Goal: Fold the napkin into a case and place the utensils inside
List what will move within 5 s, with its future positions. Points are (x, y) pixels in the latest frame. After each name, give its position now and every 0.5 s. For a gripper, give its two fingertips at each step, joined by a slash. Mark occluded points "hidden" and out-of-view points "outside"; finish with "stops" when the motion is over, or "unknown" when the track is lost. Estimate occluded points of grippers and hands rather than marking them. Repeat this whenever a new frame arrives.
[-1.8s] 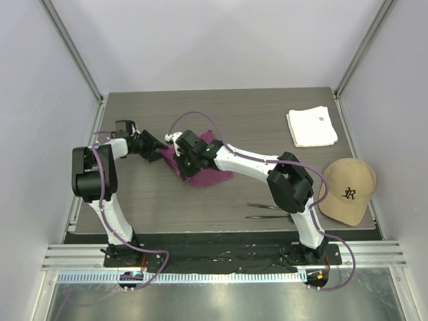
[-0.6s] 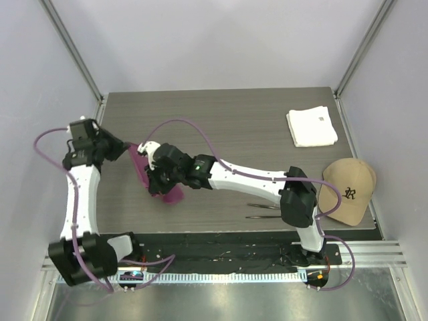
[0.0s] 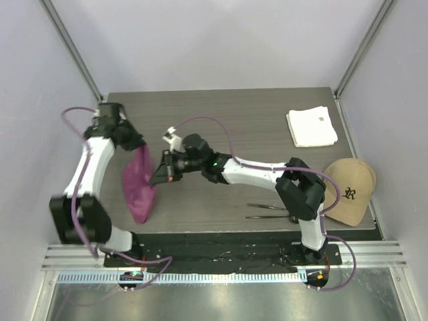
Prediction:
magenta cloth napkin: (139, 184) (179, 172) (188, 164) (189, 164) (189, 164) (189, 163) (191, 162) (199, 156) (203, 153) stops
robot's left gripper: (145, 143)/(145, 143) (197, 141)/(197, 141) (193, 133)/(208, 127) (196, 123)/(202, 120) (204, 156)/(210, 153) (198, 147)/(205, 143) (167, 141)/(175, 136) (162, 147)/(175, 140) (160, 143)/(170, 139) (166, 145)/(175, 140) (168, 149)/(173, 146)
robot's right gripper: (150, 183)/(150, 183) (203, 178)/(203, 178) (227, 167)/(241, 168) (215, 167)/(225, 166) (217, 164)/(228, 164) (216, 171)/(224, 171) (225, 166)/(225, 166) (237, 152)/(237, 152) (239, 151)/(239, 151) stops

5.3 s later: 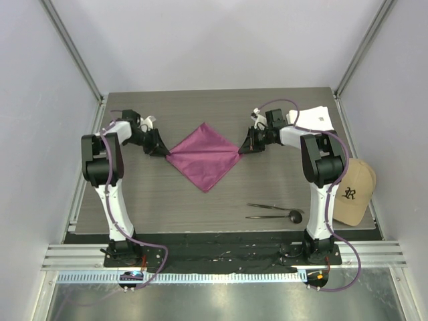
magenta cloth napkin: (204, 156) (202, 159) (200, 166) (199, 172) (198, 177) stops
robot's left gripper: (168, 155)/(170, 154) (165, 158)/(165, 157) (163, 154)/(163, 154) (149, 145)/(159, 143) (169, 151)/(169, 151) (166, 163)/(166, 163) (164, 155)/(167, 154) (169, 159)/(170, 159) (173, 160)/(177, 159) (183, 203)/(184, 202) (177, 202)/(182, 199)
robot's right gripper: (241, 152)/(241, 152) (239, 154)/(239, 154) (232, 179)/(232, 179) (231, 181)/(240, 183) (223, 169)/(223, 170) (228, 189)/(228, 189) (214, 158)/(218, 159) (206, 148)/(208, 149) (214, 150)/(218, 152) (218, 175)/(222, 176) (228, 177)/(236, 178)

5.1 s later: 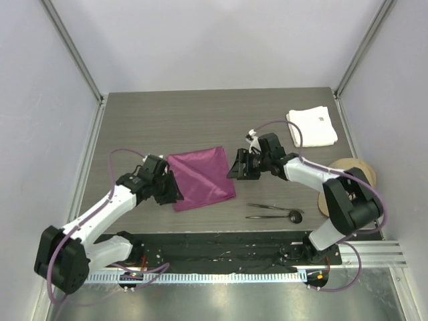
robot's left gripper: (176, 200)/(183, 198) (178, 191)/(183, 189) (136, 165)/(150, 155) (128, 168)/(143, 157) (122, 169)/(137, 158) (119, 169)/(134, 158) (119, 169)/(134, 158) (124, 173)/(140, 163) (146, 188)/(160, 182) (172, 193)/(185, 190) (179, 187)/(191, 189)
robot's right gripper: (228, 177)/(237, 178) (229, 194)/(243, 193) (215, 195)/(222, 175) (218, 209)/(213, 197) (211, 207)/(206, 198) (212, 207)/(207, 198) (208, 203)/(205, 198) (205, 201)/(205, 200) (208, 198)/(208, 198) (204, 192)/(204, 192) (203, 190)/(203, 190)

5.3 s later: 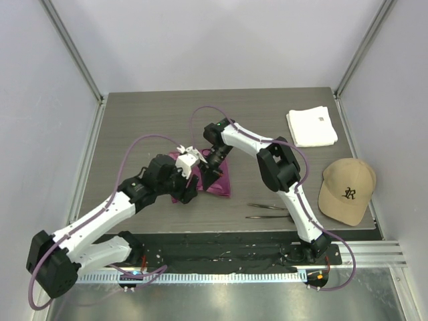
magenta cloth napkin: (200, 175) (200, 174) (199, 174) (200, 173) (201, 173) (200, 173) (199, 173) (200, 173) (200, 174) (202, 178) (205, 183)
robot's left gripper: (186, 184)/(197, 193) (189, 183)/(198, 194) (192, 187)/(194, 189) (197, 186)/(198, 187) (196, 189)/(196, 190) (196, 190)/(196, 191) (196, 189)/(197, 190) (196, 189)/(197, 190) (195, 191)/(196, 192) (201, 194)/(201, 194) (199, 198)/(199, 199)
robot's right gripper: (203, 189)/(203, 189) (204, 189)/(203, 189) (203, 190)/(203, 189) (216, 190)/(210, 181) (222, 182)/(231, 169) (233, 202)/(236, 180) (234, 205)/(234, 185) (230, 195)/(229, 180) (232, 191)/(232, 191) (233, 191)/(233, 190) (235, 202)/(235, 202)

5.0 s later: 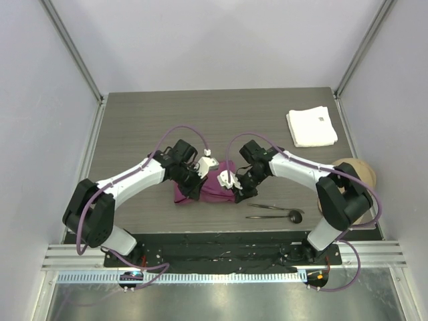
robot's left gripper: (199, 198)/(199, 199) (198, 203)/(198, 203) (193, 197)/(197, 203) (178, 178)/(194, 191) (180, 188)/(199, 197) (205, 183)/(218, 202) (222, 182)/(231, 197) (228, 189)/(232, 196) (223, 184)/(231, 197) (205, 181)/(219, 197) (200, 186)/(216, 200)
robot's right gripper: (235, 202)/(235, 201) (235, 210)/(235, 210) (234, 204)/(234, 203) (233, 199)/(233, 199) (230, 196)/(230, 196) (231, 195)/(231, 194) (231, 194)/(230, 194) (232, 193)/(231, 193) (233, 192)/(233, 192) (234, 189)/(234, 189) (238, 190)/(238, 190)

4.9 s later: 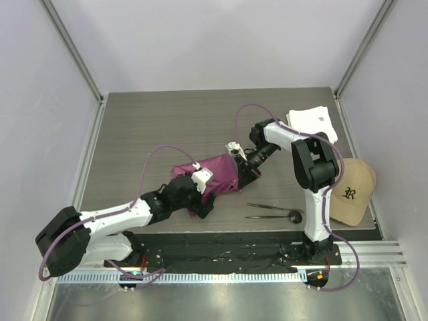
magenta cloth napkin: (206, 179) (210, 196) (212, 191) (212, 191) (212, 191) (212, 191) (210, 189) (205, 184) (199, 177) (196, 173) (196, 173)
robot's left gripper: (197, 192)/(213, 205) (210, 176)/(225, 191) (194, 174)/(210, 181) (183, 168)/(187, 166) (196, 177)/(196, 177) (193, 173)/(193, 173) (189, 176)/(189, 176) (190, 163)/(190, 163) (200, 143)/(201, 143) (190, 154)/(193, 153) (198, 163)/(200, 162)
robot's right gripper: (237, 188)/(237, 188) (240, 200)/(238, 196) (236, 185)/(244, 170) (235, 166)/(253, 160) (236, 160)/(250, 156) (221, 169)/(223, 167) (223, 171)/(226, 169) (226, 179)/(228, 177) (210, 187)/(214, 187) (214, 166)/(219, 165) (223, 180)/(226, 180)

